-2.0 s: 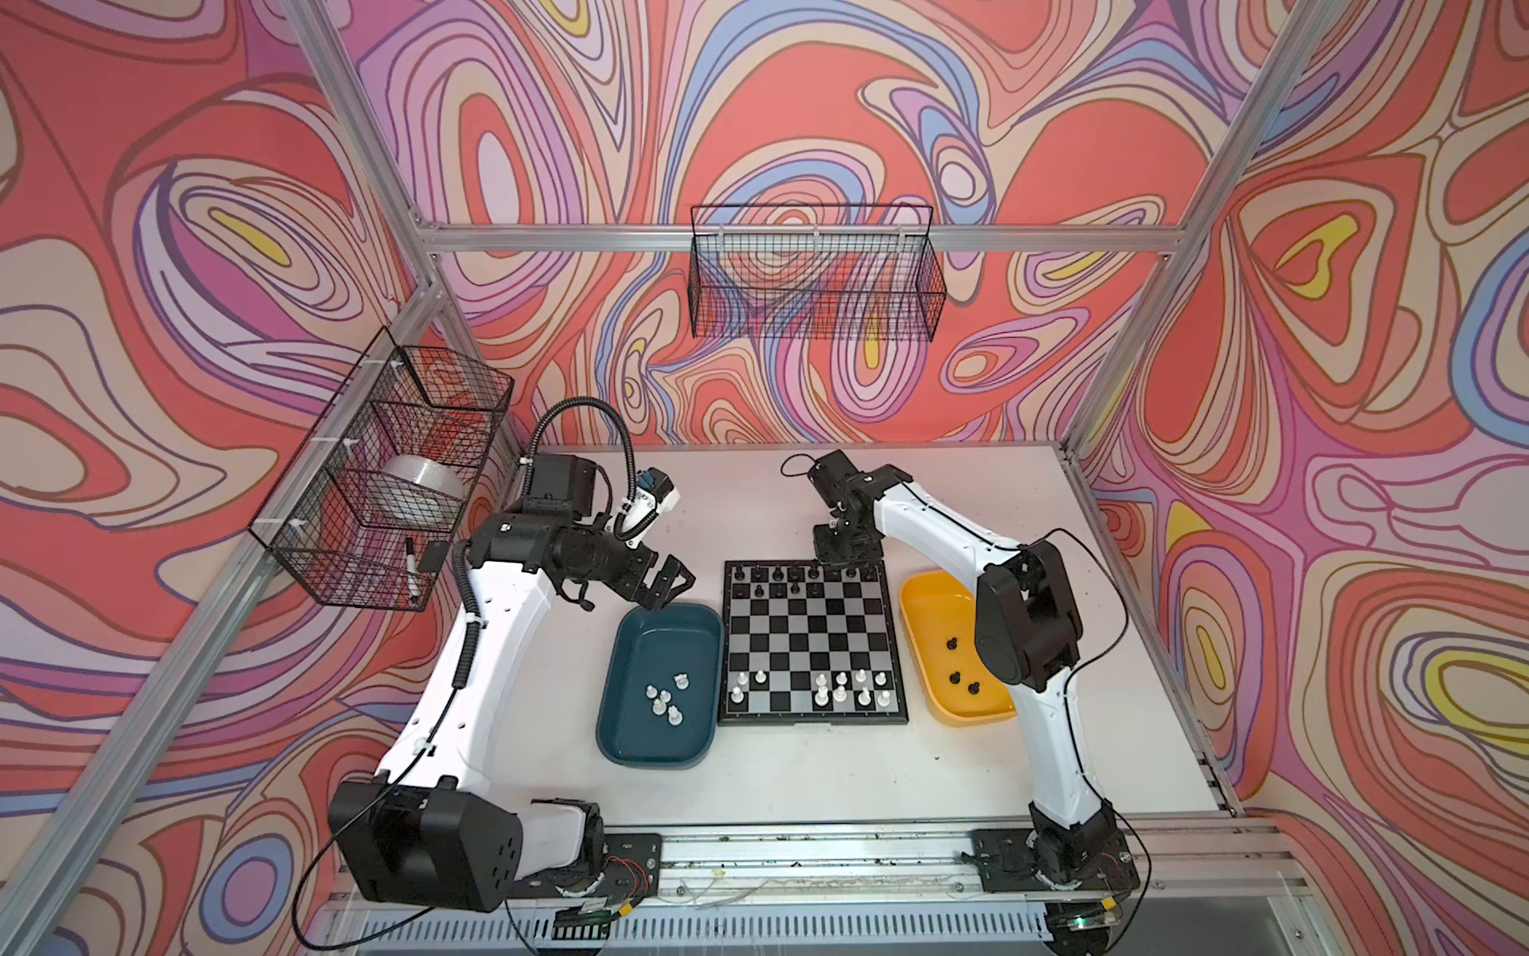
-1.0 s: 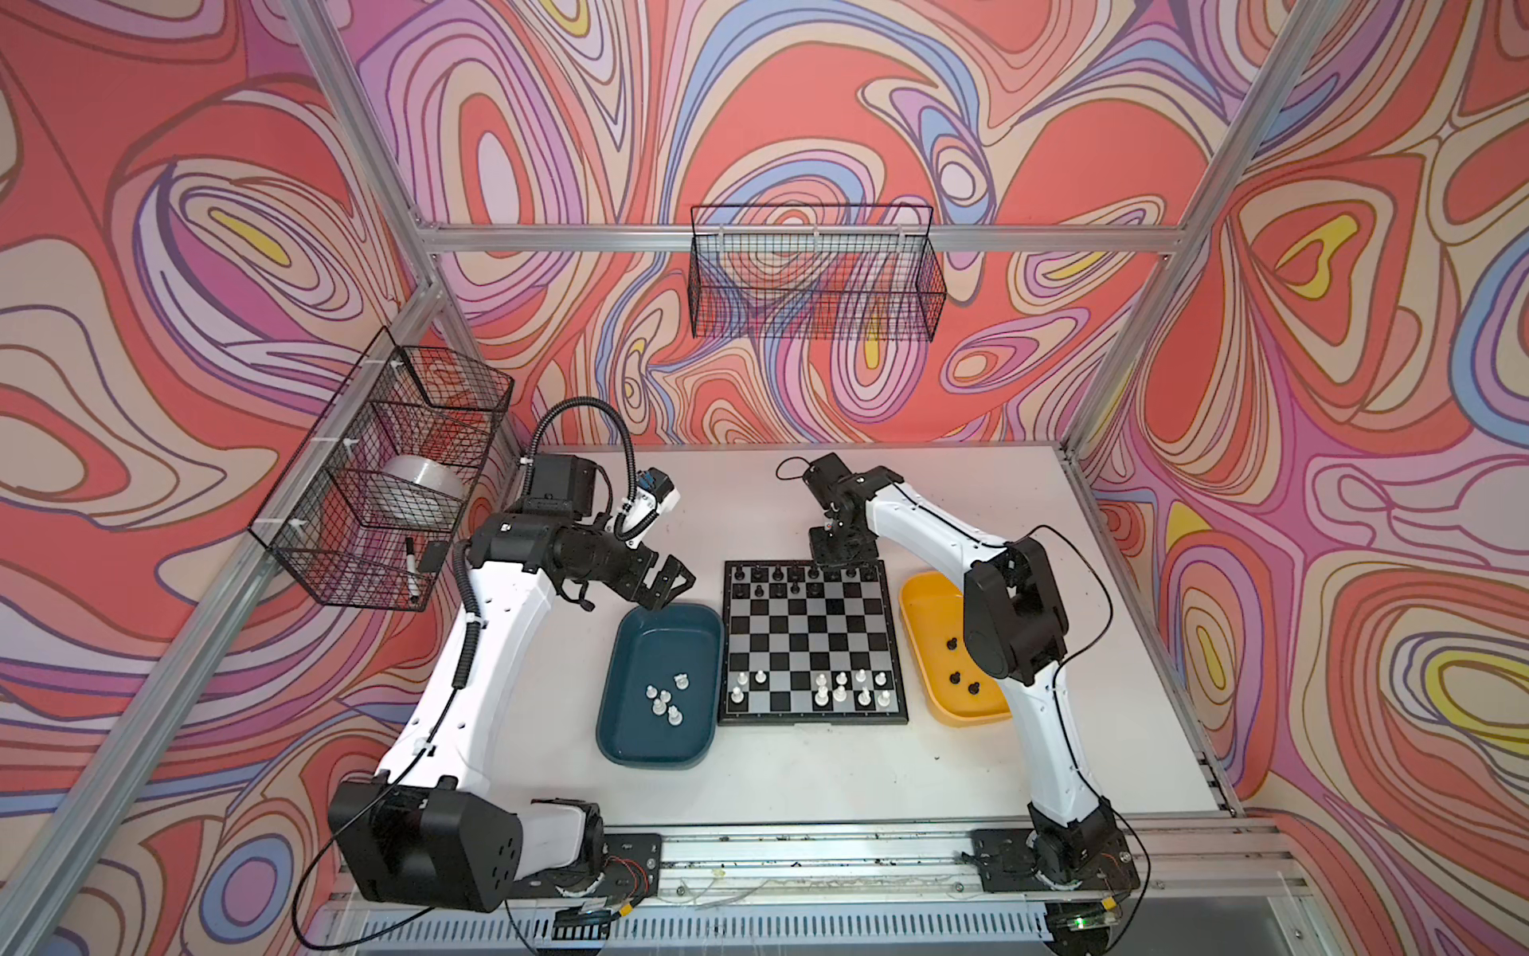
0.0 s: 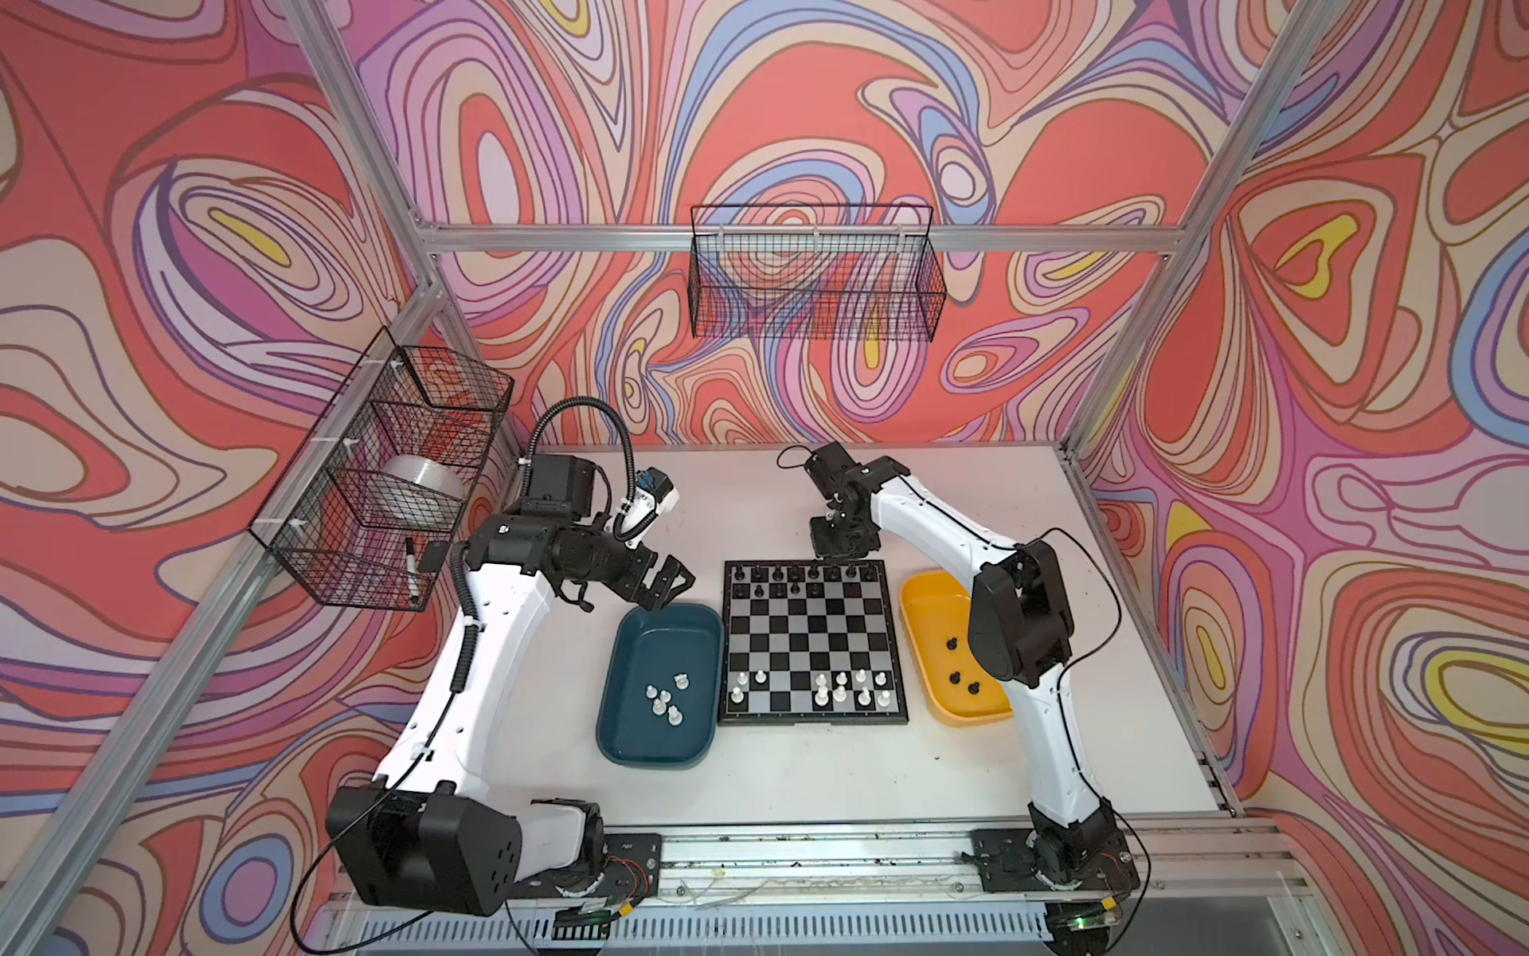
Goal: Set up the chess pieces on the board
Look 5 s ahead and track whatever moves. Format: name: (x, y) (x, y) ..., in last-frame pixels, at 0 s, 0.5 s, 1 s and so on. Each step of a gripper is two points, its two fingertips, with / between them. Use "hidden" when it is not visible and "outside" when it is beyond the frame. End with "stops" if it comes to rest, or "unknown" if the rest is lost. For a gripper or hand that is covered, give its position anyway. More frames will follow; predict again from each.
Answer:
robot's left gripper: (644, 549)/(691, 581) (643, 551)/(690, 584) (685, 574)/(721, 616) stops
robot's right gripper: (828, 556)/(839, 555) (841, 538)/(851, 537) (935, 610)/(945, 611) (948, 628)/(957, 630) stops

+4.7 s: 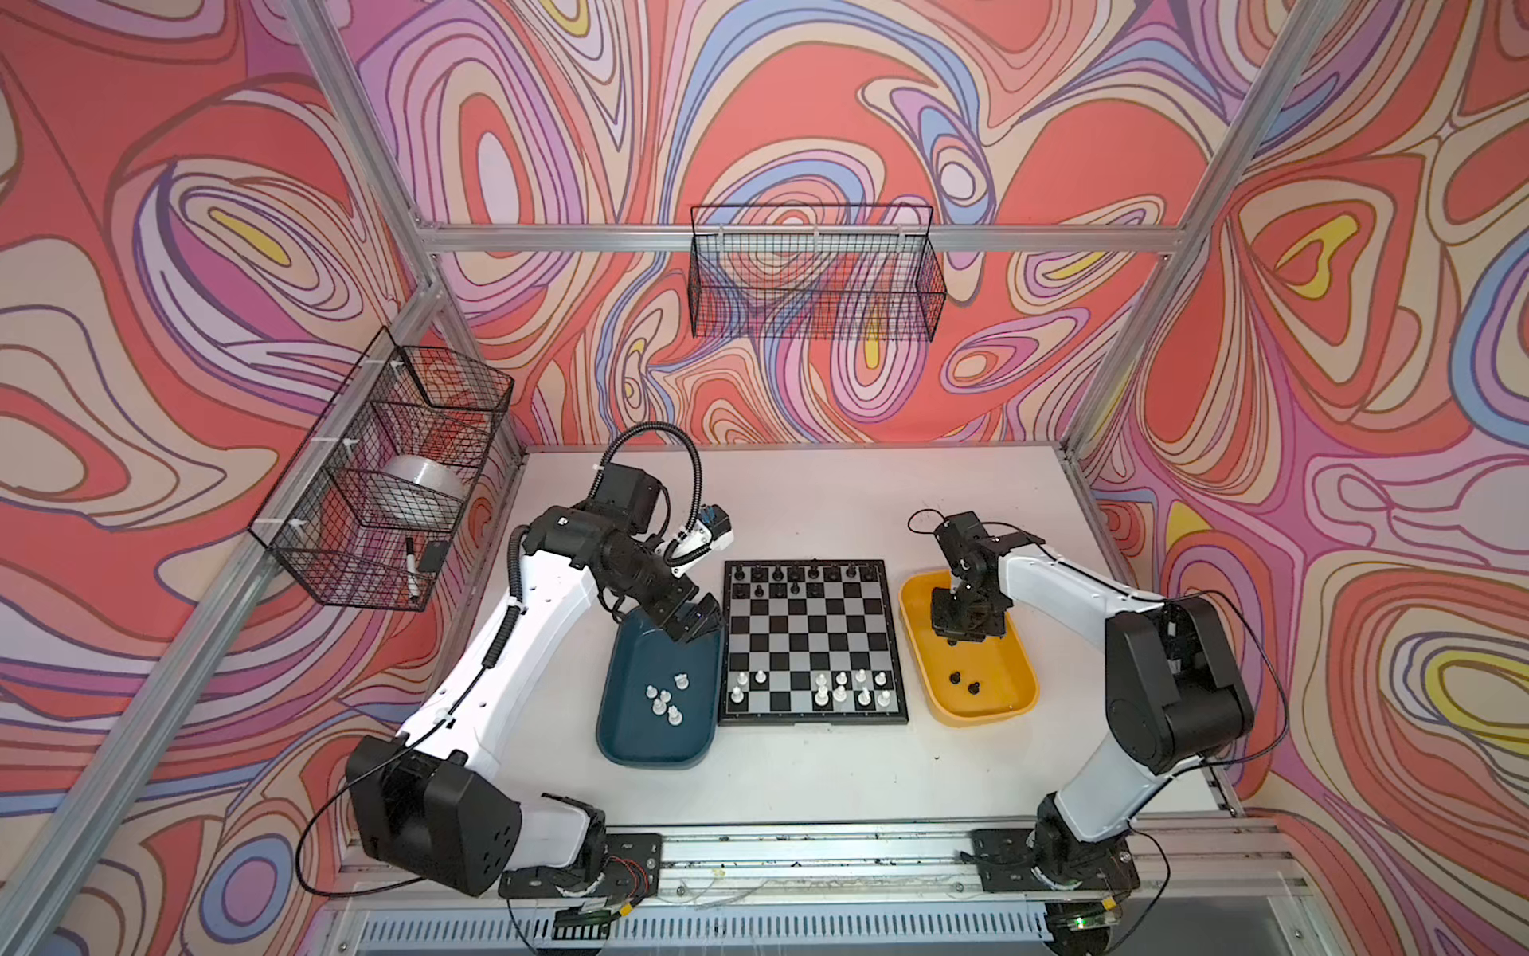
black chess pawn: (953, 638) hidden hidden hidden (843, 587) stops
robot's right gripper: (951, 636)/(954, 637) (947, 624)/(950, 625) (922, 594)/(925, 594) (866, 579)/(870, 579) (838, 582)/(841, 582) stops

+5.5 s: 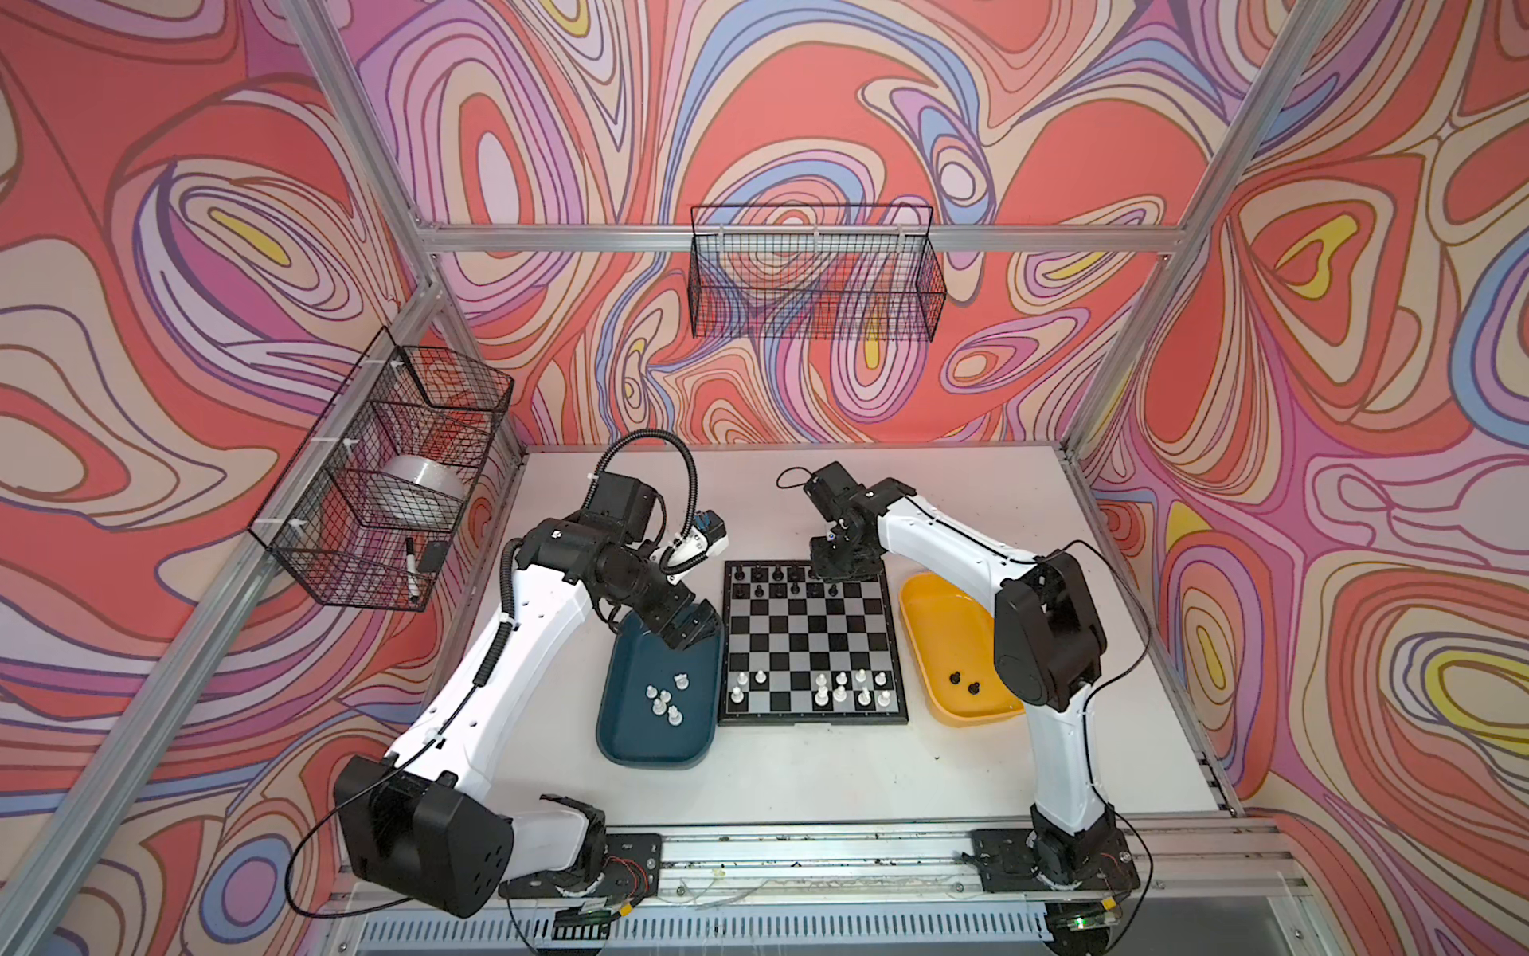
robot's right gripper: (827, 576)/(838, 575) (857, 585)/(867, 584) (935, 645)/(947, 646) (964, 679)/(976, 683) (958, 674)/(969, 678) (951, 672)/(962, 676) stops

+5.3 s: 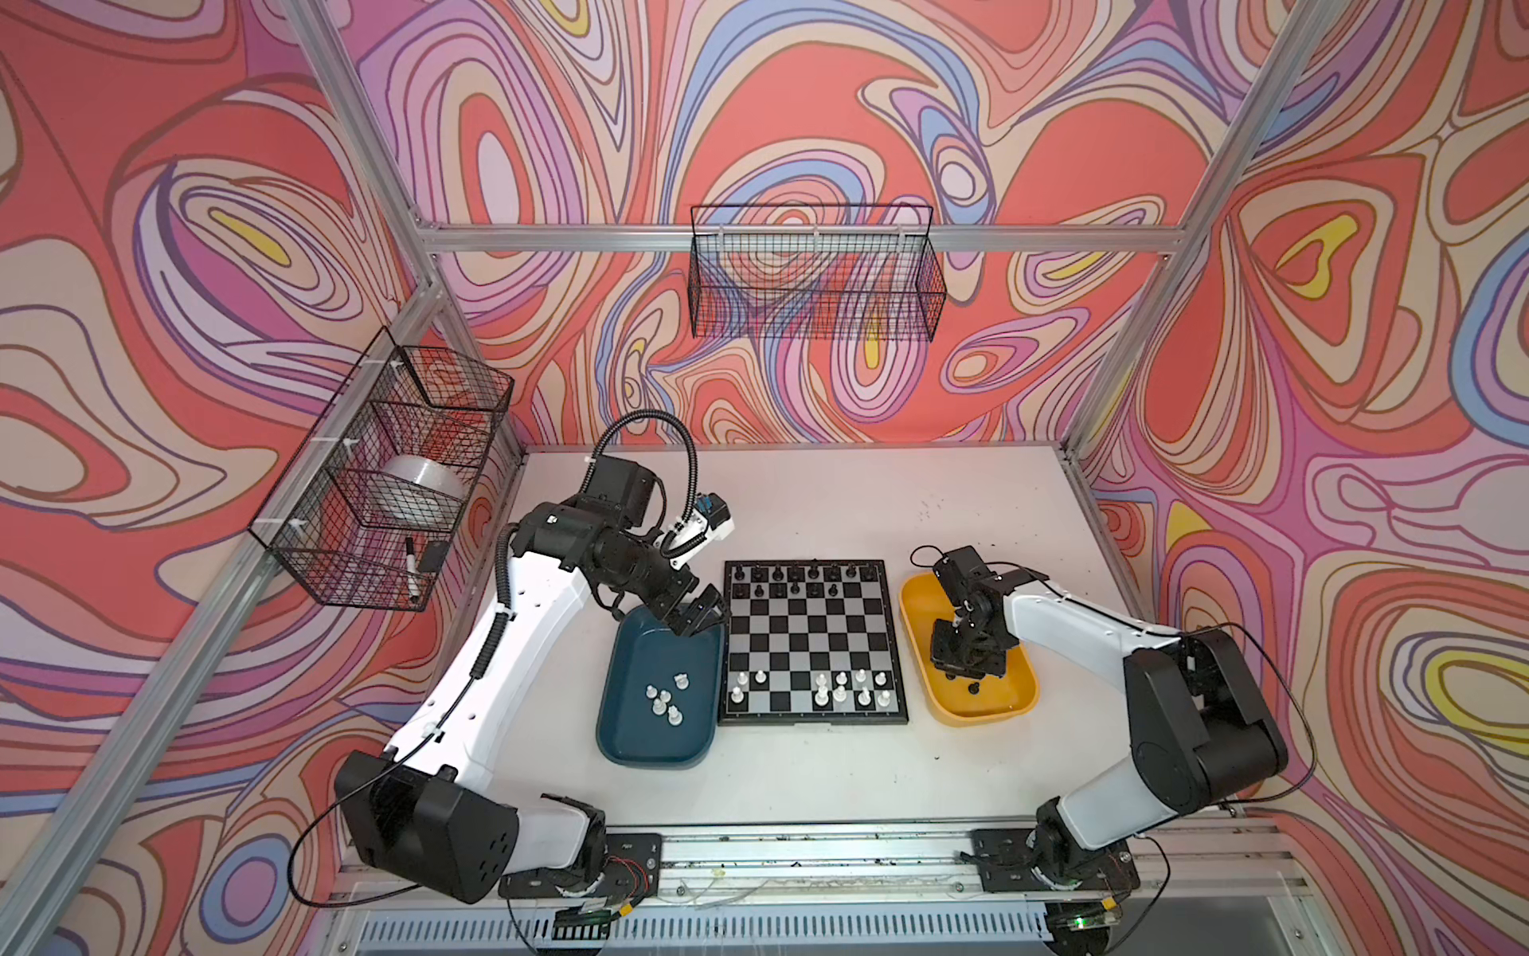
black chess pawn: (951, 674) (951, 669) (951, 652) (946, 631) (896, 601) (871, 589) (860, 588) stops
robot's right gripper: (949, 670)/(954, 671) (950, 666)/(953, 667) (950, 649)/(953, 650) (944, 627)/(948, 628) (898, 593)/(901, 593) (868, 585)/(871, 585) (859, 584)/(862, 584) stops

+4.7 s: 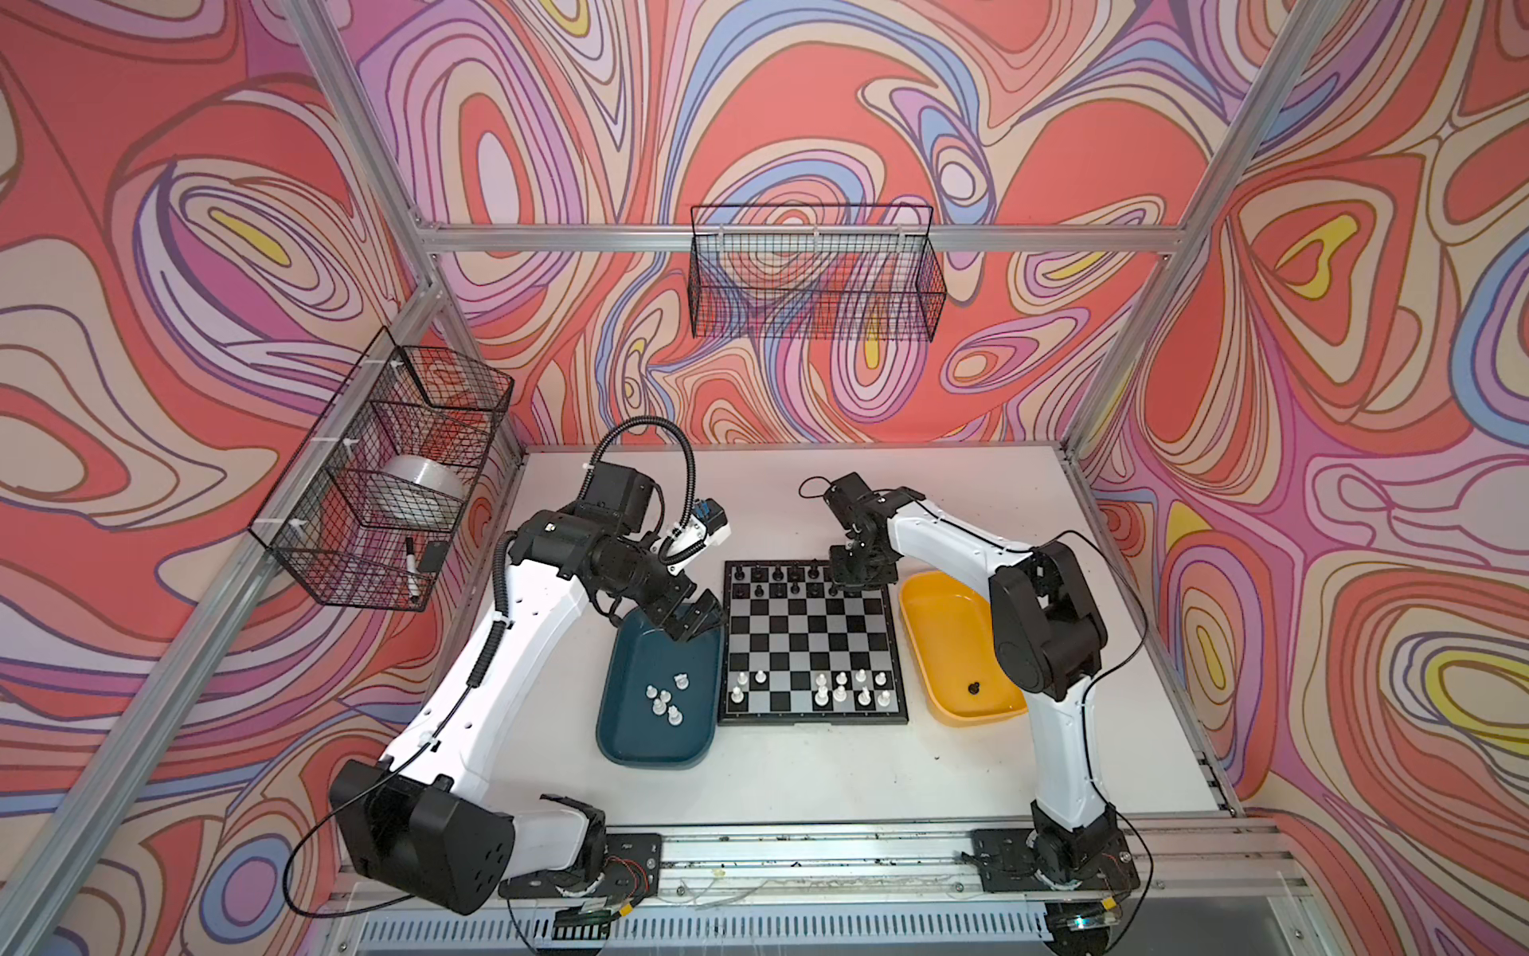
robot's right gripper: (849, 587)/(853, 587) (847, 585)/(854, 585) (844, 588)/(853, 587) (847, 581)/(858, 580) (875, 591)/(887, 591) (961, 650)/(978, 654) (976, 678)/(996, 685) (969, 678)/(988, 685) stops

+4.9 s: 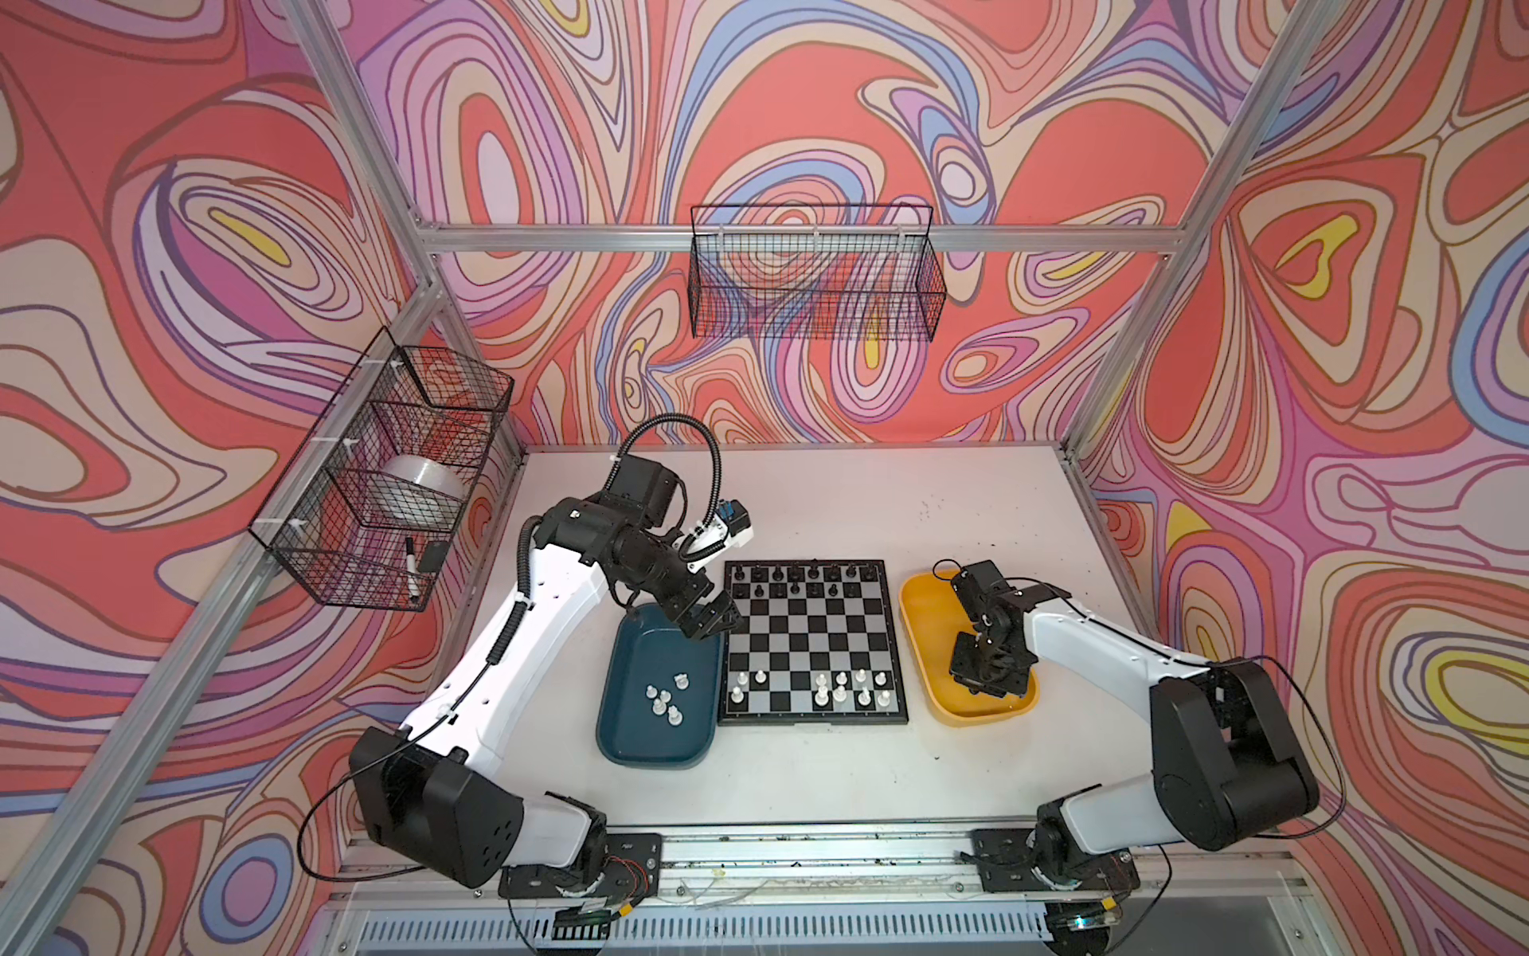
black chess pawn: (975, 686) (975, 686) (970, 674) (963, 658) (944, 630) (917, 597) (893, 583) (881, 584) (874, 586) stops
robot's right gripper: (973, 685)/(979, 687) (974, 685)/(978, 686) (970, 672)/(974, 673) (963, 657)/(966, 658) (942, 626)/(946, 627) (913, 592)/(917, 593) (886, 579)/(889, 579) (876, 583)/(880, 583) stops

